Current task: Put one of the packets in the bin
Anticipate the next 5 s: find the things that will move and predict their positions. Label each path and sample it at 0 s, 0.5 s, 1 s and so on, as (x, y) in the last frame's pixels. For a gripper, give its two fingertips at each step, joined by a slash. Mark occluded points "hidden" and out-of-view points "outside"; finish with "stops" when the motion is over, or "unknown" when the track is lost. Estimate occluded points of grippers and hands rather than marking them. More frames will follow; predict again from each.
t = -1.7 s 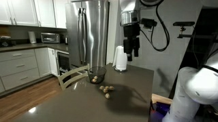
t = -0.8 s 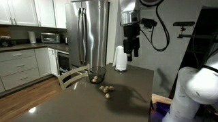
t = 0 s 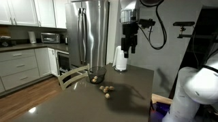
gripper: (133, 53)/(127, 58) (128, 51)/(121, 54) (124, 52)/(118, 56) (120, 55)/(114, 58) (118, 57)/(112, 60) (115, 61)/(110, 65) (115, 66)/(110, 70) (116, 70)/(111, 74) (118, 75)/(113, 79) (116, 78)/(111, 81) (114, 79)/(109, 83)

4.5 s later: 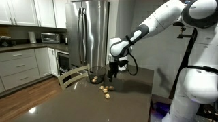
small gold-wrapped packet: (112, 88) (112, 88) (112, 88) (112, 88) (112, 88) (112, 87) (113, 86) (114, 83) (112, 77) (109, 70) (105, 65)
gripper: (116, 78)/(111, 82) (114, 79)/(109, 83) (114, 83)/(109, 87) (114, 85)/(110, 89) (114, 87)/(111, 90) (113, 88)/(112, 89) (114, 87)/(113, 88) (115, 84)/(114, 84) (114, 78)/(113, 79) (110, 70)/(109, 71) (105, 65)/(104, 65)

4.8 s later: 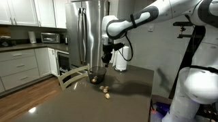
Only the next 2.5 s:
small gold-wrapped packet: (106, 65) (104, 64) (101, 63) (97, 70) (94, 76) (92, 79)
gripper: (108, 66)/(107, 67) (103, 64)/(102, 64) (102, 63)/(101, 64) (101, 62)/(100, 62) (101, 60)/(98, 62) (103, 58)/(97, 62)

